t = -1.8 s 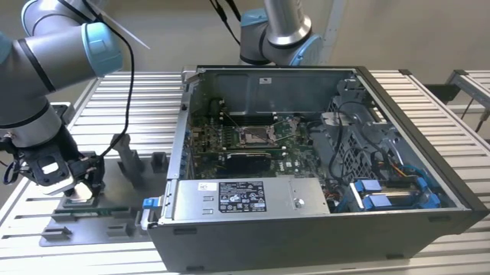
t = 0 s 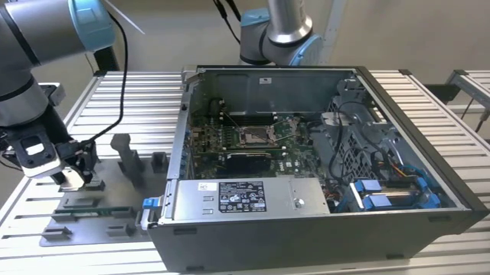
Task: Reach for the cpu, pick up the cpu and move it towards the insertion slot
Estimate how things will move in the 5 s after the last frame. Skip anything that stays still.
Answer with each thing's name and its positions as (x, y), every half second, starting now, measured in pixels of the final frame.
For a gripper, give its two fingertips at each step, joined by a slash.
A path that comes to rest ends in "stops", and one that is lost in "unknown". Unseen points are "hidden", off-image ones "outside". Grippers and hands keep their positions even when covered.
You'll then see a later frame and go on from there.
silver square CPU: (71, 182) (70, 180) (69, 179) (68, 177) (67, 175) (66, 173) (64, 171) (62, 168) (60, 165) (57, 162) (54, 159)
gripper: (73, 179)/(73, 179) (72, 177)/(72, 177) (70, 175)/(70, 175) (69, 174)/(69, 174) (68, 173)/(68, 173) (67, 171)/(67, 171) (66, 169)/(66, 169) (64, 166)/(64, 166) (62, 163)/(62, 163) (59, 160)/(59, 160) (57, 156)/(57, 156)

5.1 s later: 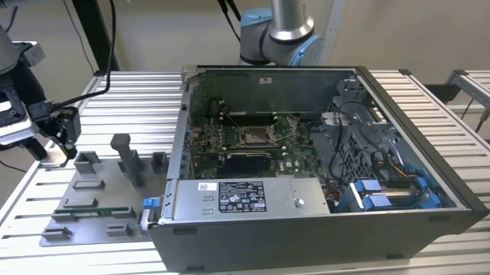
silver square CPU: (54, 158) (51, 154) (48, 150) (45, 147) (42, 143) (38, 138) (33, 133) (29, 128) (25, 123) (21, 118) (18, 112)
gripper: (57, 156)/(57, 156) (54, 152)/(54, 152) (52, 149)/(52, 149) (50, 145)/(50, 145) (47, 141)/(46, 141) (43, 136)/(43, 136) (40, 131)/(40, 131) (36, 125)/(36, 125) (32, 120)/(32, 120) (29, 115)/(29, 115) (25, 110)/(25, 110)

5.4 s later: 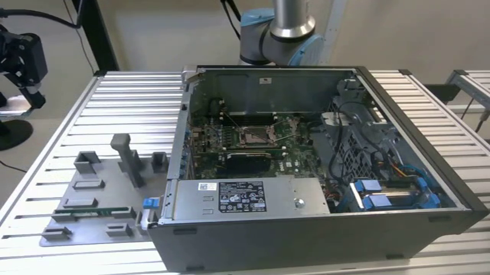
silver square CPU: (15, 107) (14, 105) (13, 103) (12, 101) (20, 101) (29, 101) (37, 100) (53, 100) (68, 100) (81, 100) (94, 99)
gripper: (22, 106)/(22, 106) (19, 101)/(19, 101) (18, 99)/(18, 99) (19, 99)/(19, 99) (25, 99)/(25, 99) (35, 99)/(35, 99) (46, 99)/(46, 99) (61, 99)/(61, 99) (75, 99)/(75, 99) (89, 99)/(89, 99) (102, 99)/(102, 99)

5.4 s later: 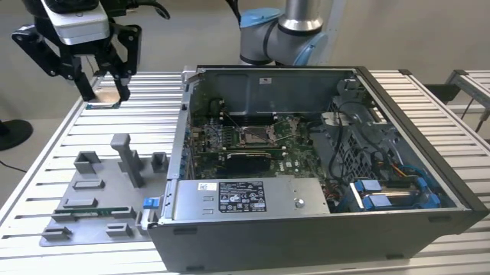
silver square CPU: (105, 99) (113, 99) (122, 98) (133, 98) (143, 97) (150, 97) (157, 96) (164, 96) (171, 95) (178, 95) (185, 94)
gripper: (111, 99)/(111, 99) (122, 99)/(122, 99) (131, 99)/(131, 99) (142, 99)/(142, 99) (149, 99)/(149, 99) (156, 98)/(156, 98) (163, 98)/(163, 98) (170, 97)/(170, 97) (177, 97)/(177, 97) (183, 97)/(183, 97) (190, 96)/(190, 96)

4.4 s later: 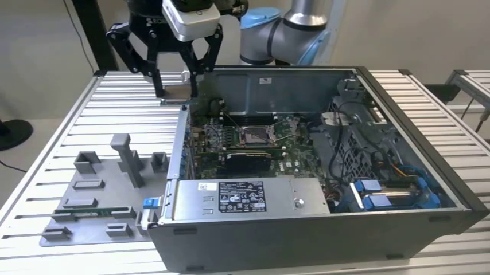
silver square CPU: (177, 95) (184, 94) (191, 94) (199, 93) (209, 92) (220, 92) (228, 92) (236, 92) (247, 91) (259, 90) (272, 89)
gripper: (182, 97)/(182, 97) (189, 96)/(189, 96) (196, 96)/(196, 96) (203, 95)/(203, 95) (212, 95)/(212, 95) (223, 94)/(223, 94) (231, 94)/(231, 94) (239, 94)/(239, 94) (249, 94)/(249, 94) (261, 93)/(261, 93) (272, 93)/(272, 93)

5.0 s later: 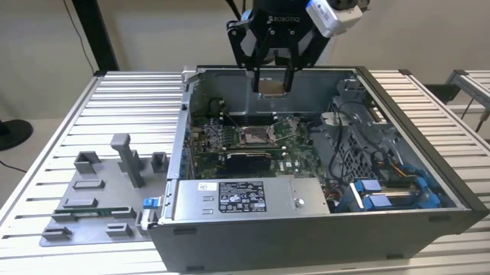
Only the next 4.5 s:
silver square CPU: (272, 89) (274, 89) (274, 87) (273, 85) (271, 82) (269, 81) (268, 80) (266, 79) (265, 77) (265, 75)
gripper: (272, 93)/(272, 93) (276, 93)/(276, 93) (275, 92)/(275, 92) (274, 88)/(274, 88) (272, 86)/(272, 86) (270, 85)/(270, 85) (269, 84)/(269, 84) (267, 82)/(267, 82) (266, 79)/(266, 79) (266, 77)/(266, 77)

